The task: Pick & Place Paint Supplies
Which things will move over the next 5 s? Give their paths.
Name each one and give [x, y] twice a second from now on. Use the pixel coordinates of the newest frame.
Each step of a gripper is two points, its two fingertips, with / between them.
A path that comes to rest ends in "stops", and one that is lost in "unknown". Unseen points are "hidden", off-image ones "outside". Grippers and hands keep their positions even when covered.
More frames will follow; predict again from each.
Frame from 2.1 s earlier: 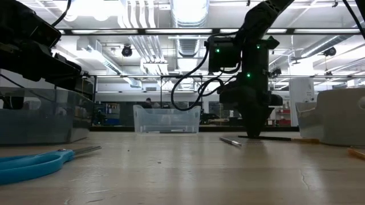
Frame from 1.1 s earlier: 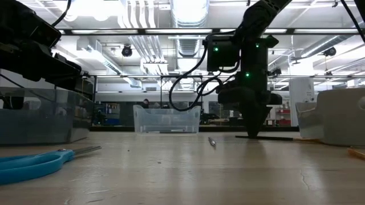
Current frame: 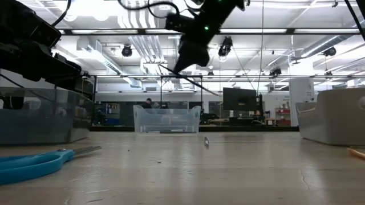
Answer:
black paintbrush with tan bristles: [189, 80] [175, 93] [162, 102] [163, 120] [167, 131] stops
thin paintbrush with silver ferrule: [206, 141] [206, 141] [206, 141] [206, 141] [206, 141] [206, 141] [206, 141] [206, 141] [208, 141] [214, 141] [215, 138]
robot's right gripper: [175, 73]/[175, 73] [162, 83]/[162, 83] [155, 98]/[155, 98] [152, 101]/[153, 99] [157, 84]/[159, 83] [187, 82]/[193, 83] [200, 104]/[208, 105] [203, 127]/[212, 128] [204, 142]/[213, 142] [213, 143]/[214, 143] [213, 142]/[214, 142]

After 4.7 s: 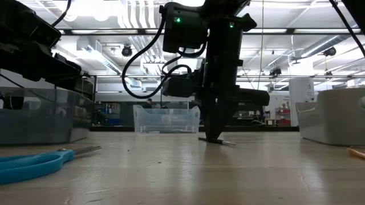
thin paintbrush with silver ferrule: [217, 141] [214, 136] [196, 116] [178, 96] [174, 96] [171, 100] [172, 124] [173, 131] stops
robot's right gripper: [213, 143]/[214, 143] [212, 136]/[213, 136] [194, 106]/[194, 106] [173, 88]/[173, 88] [171, 98]/[171, 97] [167, 97]/[167, 97] [166, 113]/[167, 112] [164, 110]/[165, 110] [170, 68]/[171, 69] [211, 69]/[213, 70] [251, 52]/[254, 54]

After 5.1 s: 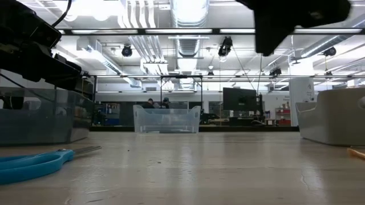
paintbrush with copper ferrule: [358, 153] [358, 153] [358, 153] [358, 154] [358, 154] [321, 125] [273, 89] [218, 68] [186, 71] [174, 88] [169, 109]
robot's right gripper: [260, 52]/[264, 54] [331, 85]/[338, 87] outside outside outside [348, 147]/[348, 147] [256, 59]/[256, 59] [201, 61]/[201, 61] [168, 49]/[168, 49] [160, 78]/[160, 78] [161, 105]/[161, 105]

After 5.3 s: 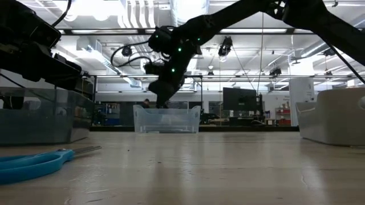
paintbrush with copper ferrule: [166, 121] [168, 129] stops
robot's right gripper: [157, 105]/[158, 104] [158, 101]/[160, 99] [174, 69]/[177, 70] [222, 40]/[225, 43] [311, 32]/[314, 36] outside outside outside outside outside outside

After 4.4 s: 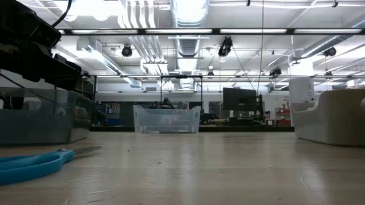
orange-handled scissors: hidden hidden hidden [308, 24] [237, 9] [182, 20] [166, 19] [155, 18] [153, 48] [133, 90] [123, 124]
robot's right gripper: outside outside outside outside [233, 6]/[233, 6] [187, 32]/[187, 32] [165, 16]/[165, 16] [153, 14]/[153, 14] [151, 41]/[151, 41] [132, 95]/[132, 95] [124, 130]/[124, 130]

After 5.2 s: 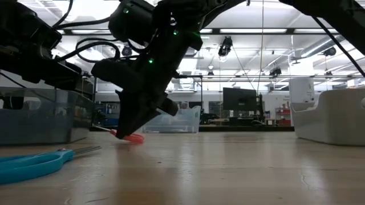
robot's right gripper: [120, 134]/[120, 134] [118, 133]/[122, 134] [111, 100]/[116, 102] [137, 33]/[139, 39] [221, 24]/[219, 29] [267, 22]/[262, 27] [291, 31]/[286, 34] [303, 38]/[297, 41] [300, 41]/[295, 43] stops

